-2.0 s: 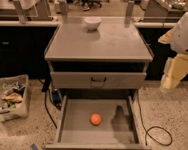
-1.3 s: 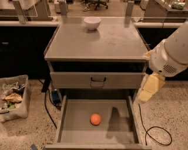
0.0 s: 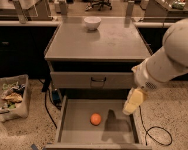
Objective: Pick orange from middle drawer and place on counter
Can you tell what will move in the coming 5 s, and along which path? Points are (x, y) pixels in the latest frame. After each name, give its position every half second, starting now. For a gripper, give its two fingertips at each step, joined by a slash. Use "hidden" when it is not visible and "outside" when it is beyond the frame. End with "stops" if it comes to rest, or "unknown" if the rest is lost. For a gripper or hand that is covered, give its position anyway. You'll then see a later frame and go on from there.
robot gripper with yellow fingers: (126, 113)/(132, 69) (122, 119)/(131, 78) (118, 125)/(129, 86) (114, 129)/(126, 92) (109, 129)/(122, 95) (104, 129)/(117, 97) (101, 129)/(114, 99) (97, 129)/(109, 102) (92, 130)/(103, 105) (90, 131)/(102, 107) (89, 132)/(101, 108)

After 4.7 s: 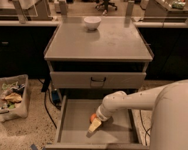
orange: (96, 119) hidden hidden hidden hidden (93, 122) (92, 123) (91, 122) (90, 121) (90, 118) (91, 117)
robot gripper with yellow fingers: (90, 132)/(102, 107) (88, 133)/(100, 109) (86, 134)/(98, 111) (85, 135)/(96, 112) (86, 134)/(96, 114) (87, 133)/(95, 116) (89, 130)/(93, 119) (89, 130)/(93, 119) (88, 129)/(92, 117) (88, 126)/(91, 115) (88, 125)/(92, 113)

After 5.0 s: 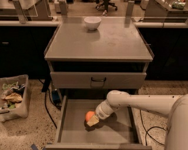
orange: (91, 117) (91, 115) (91, 111) (92, 105) (93, 99) (96, 88) (102, 67) (106, 50) (108, 45) (106, 40) (100, 35)
robot gripper with yellow fingers: (88, 125)/(92, 113) (88, 123)/(91, 111) (88, 119)/(91, 107) (88, 113)/(92, 101) (89, 107)/(92, 95) (92, 96)/(95, 84) (98, 75)/(101, 64) (102, 58)/(105, 47) (103, 53)/(106, 41) (102, 48)/(105, 36) (96, 43)/(99, 32)

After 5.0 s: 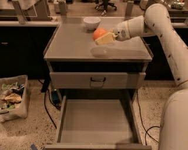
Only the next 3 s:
orange: (100, 35) (100, 36) (101, 40) (103, 44) stops
robot gripper with yellow fingers: (96, 43)/(99, 32) (96, 44)/(99, 33) (97, 47)/(100, 36) (98, 51)/(101, 40) stops

